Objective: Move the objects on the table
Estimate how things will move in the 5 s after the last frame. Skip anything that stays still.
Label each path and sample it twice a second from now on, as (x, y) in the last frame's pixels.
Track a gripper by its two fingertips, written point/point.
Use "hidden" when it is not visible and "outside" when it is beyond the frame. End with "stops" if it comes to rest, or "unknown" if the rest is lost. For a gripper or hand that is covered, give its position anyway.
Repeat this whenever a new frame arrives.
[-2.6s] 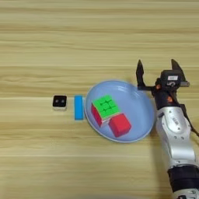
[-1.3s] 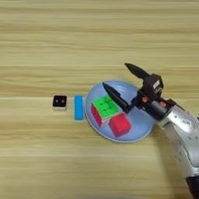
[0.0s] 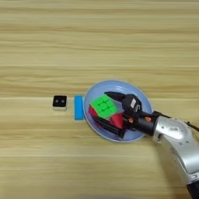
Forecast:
Rubik's cube: (103, 110) (104, 105) (126, 86) (126, 86) (127, 85) (128, 86) stops
red cube: (119, 125) (119, 123) (125, 117) stops
blue plate: (118, 111) (118, 111) (123, 105) stops
black robot gripper: (92, 117)/(104, 93) (94, 108)/(105, 88) (115, 78)/(127, 71) (116, 77)/(125, 71) (114, 81)/(130, 71) (113, 78)/(135, 67) (116, 66)/(141, 55) (116, 82)/(135, 64) (115, 113)/(126, 85) (115, 128)/(124, 99) (115, 127)/(125, 101)

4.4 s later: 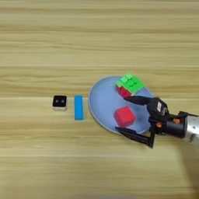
red cube: (125, 117) (125, 117) (125, 116) (123, 116) (111, 128) (99, 141) (91, 148) stops
black robot gripper: (115, 127)/(124, 99) (115, 129)/(125, 101) (116, 123)/(125, 103) (115, 123)/(122, 105) (104, 137)/(108, 116) (93, 152)/(95, 128) (86, 158)/(87, 129) (84, 150)/(87, 116) (88, 125)/(95, 92) (101, 85)/(117, 61) (117, 64)/(140, 49)

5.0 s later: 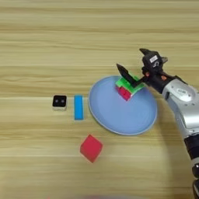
Rubik's cube: (130, 86) (130, 86) (127, 87) (126, 87) (125, 87) (125, 87) (125, 87) (125, 88) (124, 88) (123, 90) (123, 90)
blue plate: (123, 105) (123, 105) (123, 105) (123, 105) (123, 105) (123, 105) (123, 105) (121, 104) (120, 103) (119, 103) (119, 104)
black robot gripper: (117, 64)/(140, 49) (123, 59)/(147, 44) (128, 66)/(150, 47) (127, 68)/(148, 48) (130, 54)/(156, 35) (125, 51)/(152, 31) (119, 62)/(141, 41) (120, 66)/(141, 45) (121, 67)/(140, 46) (120, 69)/(138, 46) (119, 70)/(135, 46)

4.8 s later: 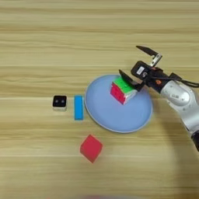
Rubik's cube: (123, 90) (123, 91) (123, 91) (121, 94) (121, 93) (121, 93) (121, 93) (121, 93) (121, 93) (122, 93) (122, 91)
black robot gripper: (119, 69)/(136, 46) (118, 70)/(134, 46) (117, 70)/(129, 45) (114, 72)/(129, 48) (116, 67)/(135, 46) (116, 66)/(138, 47) (111, 80)/(129, 63) (109, 89)/(125, 73) (109, 94)/(125, 77) (109, 97)/(126, 81) (112, 95)/(126, 81)

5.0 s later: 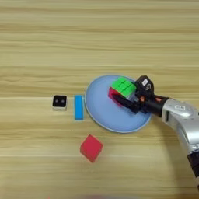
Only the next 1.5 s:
Rubik's cube: (122, 91) (122, 91) (116, 84) (112, 78)
black robot gripper: (112, 95)/(126, 81) (112, 95)/(125, 81) (107, 89)/(121, 73) (102, 84)/(117, 67)

